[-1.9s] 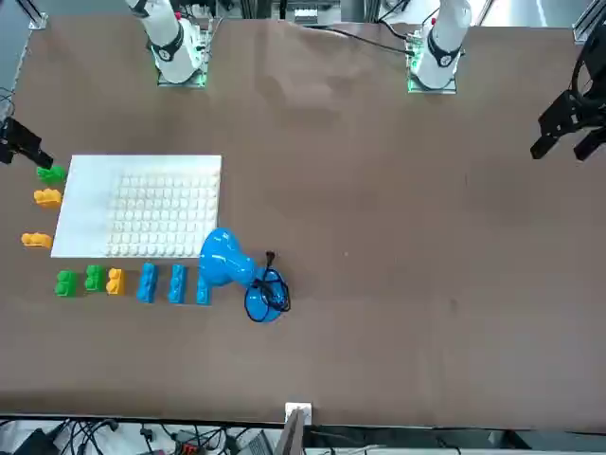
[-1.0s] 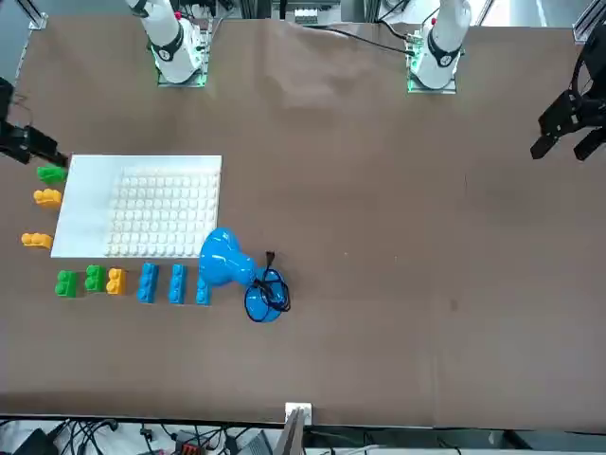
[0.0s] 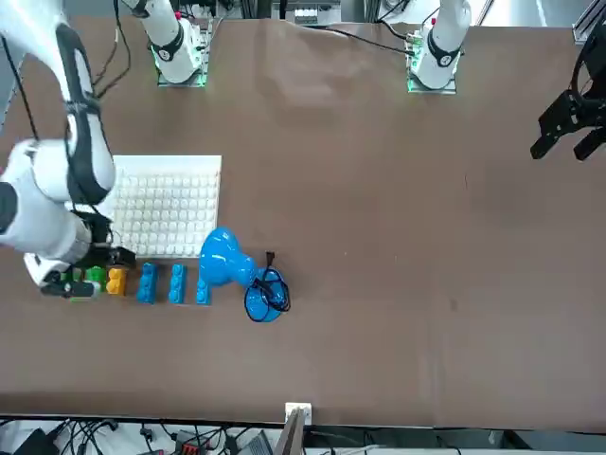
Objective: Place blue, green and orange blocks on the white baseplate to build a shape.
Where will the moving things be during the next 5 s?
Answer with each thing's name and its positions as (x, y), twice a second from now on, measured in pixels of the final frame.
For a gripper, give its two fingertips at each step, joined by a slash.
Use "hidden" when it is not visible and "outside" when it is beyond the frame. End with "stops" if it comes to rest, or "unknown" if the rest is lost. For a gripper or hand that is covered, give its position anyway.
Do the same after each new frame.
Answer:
long blue block: (147, 282) (147, 282) (147, 282) (147, 282) (147, 282) (145, 280) (133, 271) (132, 235) (138, 198) (147, 182) (145, 177)
left gripper: (100, 264)/(134, 264) (130, 283)/(161, 285) (138, 286)/(167, 287) (136, 283)/(162, 284) (138, 282)/(157, 283) (136, 279)/(154, 280) (122, 271)/(141, 272) (121, 234)/(140, 235) (128, 196)/(146, 198) (137, 180)/(154, 182) (135, 175)/(152, 176)

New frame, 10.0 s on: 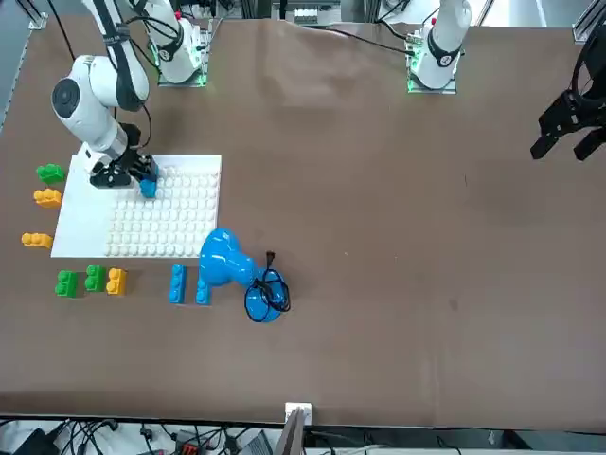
long blue block: (177, 283) (177, 283) (177, 283) (177, 283) (177, 283) (177, 283) (177, 283) (177, 283) (177, 284) (174, 287) (163, 289)
left gripper: (139, 178)/(156, 179) (139, 181)/(158, 182) (135, 181)/(157, 182) (124, 182)/(150, 183) (127, 211)/(156, 213) (141, 263)/(169, 267) (154, 273)/(181, 278) (168, 282)/(194, 289) (167, 281)/(188, 286) (165, 282)/(182, 284) (153, 283)/(170, 281)

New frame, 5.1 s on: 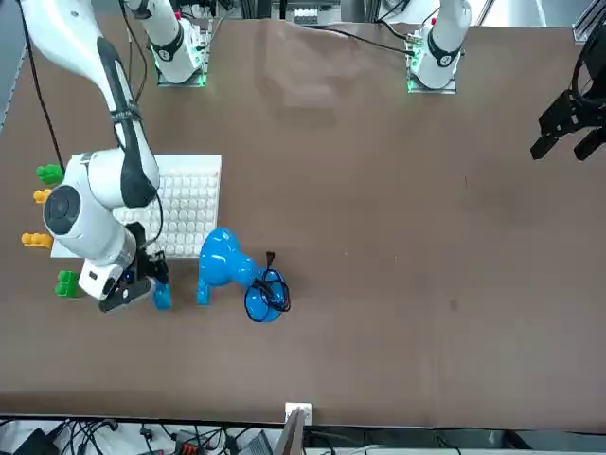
long blue block: (160, 289) (159, 262) (159, 230) (157, 212) (156, 202) stops
left gripper: (150, 283)/(167, 280) (151, 264)/(162, 250) (152, 237)/(159, 221) (150, 220)/(156, 203) (150, 210)/(155, 195) (150, 207)/(154, 191) (149, 207)/(154, 191) (149, 207)/(153, 191) (150, 209)/(153, 193) stops

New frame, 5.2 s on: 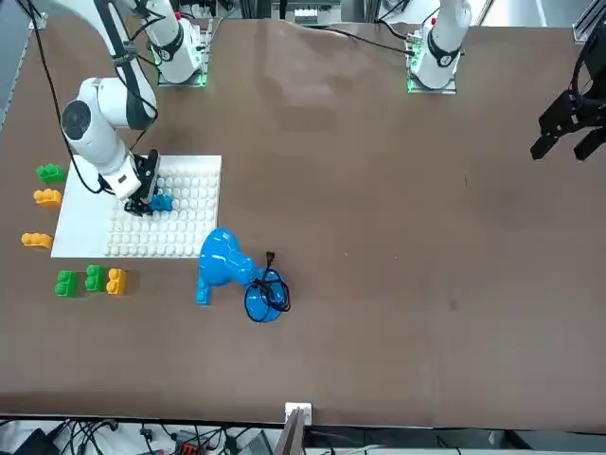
left gripper: (150, 213)/(155, 191) (139, 212)/(151, 181) (107, 240)/(130, 213) (82, 293)/(111, 267) (82, 296)/(113, 282) (92, 284)/(121, 288) (78, 278)/(106, 283) (80, 276)/(108, 278) (81, 274)/(109, 275) (82, 275)/(104, 276) (89, 264)/(109, 265)

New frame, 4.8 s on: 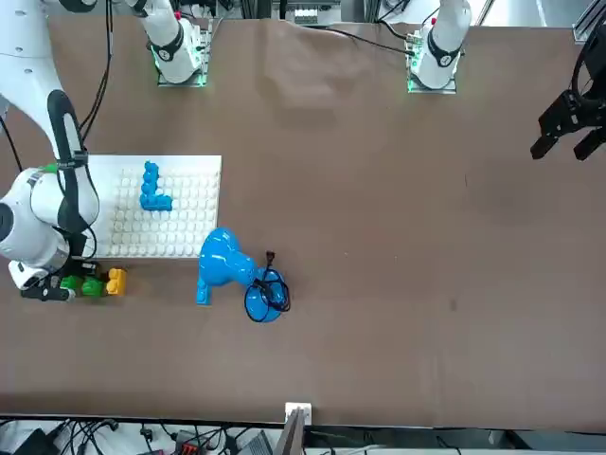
green block: (93, 282) (107, 263) (131, 208) (151, 177) (162, 167) (163, 168) (166, 174) (166, 177) (163, 180) stops
left gripper: (82, 275)/(102, 276) (97, 254)/(116, 255) (120, 199)/(138, 200) (142, 169)/(159, 170) (154, 159)/(171, 160) (154, 161)/(171, 162) (157, 167)/(174, 168) (157, 171)/(174, 172) (154, 173)/(170, 174) stops

